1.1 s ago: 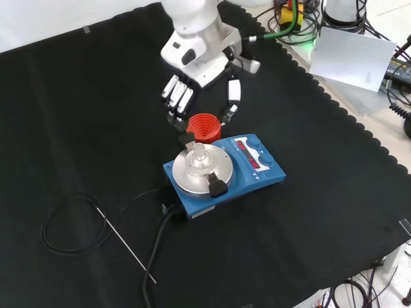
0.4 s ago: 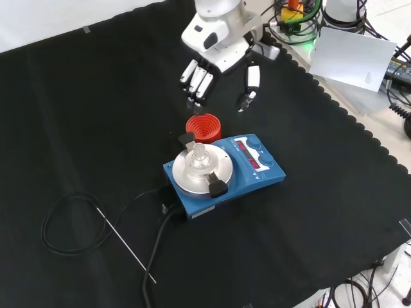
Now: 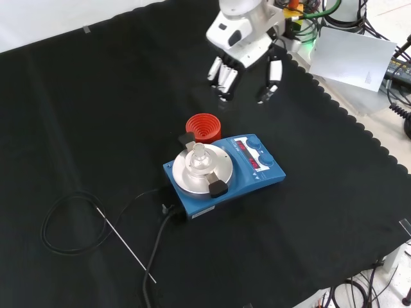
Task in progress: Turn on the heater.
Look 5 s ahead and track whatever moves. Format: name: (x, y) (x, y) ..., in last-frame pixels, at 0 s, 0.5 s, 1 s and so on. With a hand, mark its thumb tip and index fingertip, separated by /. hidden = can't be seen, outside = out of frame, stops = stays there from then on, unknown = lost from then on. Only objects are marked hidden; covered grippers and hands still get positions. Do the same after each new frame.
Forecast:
white five-fingered robot hand: (258, 101)/(223, 106) (272, 105)/(241, 114) (283, 109)/(256, 123) (286, 117)/(260, 135) (288, 124)/(262, 148) (289, 127)/(263, 152) (289, 129)/(264, 154) (290, 130)/(264, 155) (290, 130)/(265, 156) (291, 131)/(267, 158) (291, 131)/(268, 158)

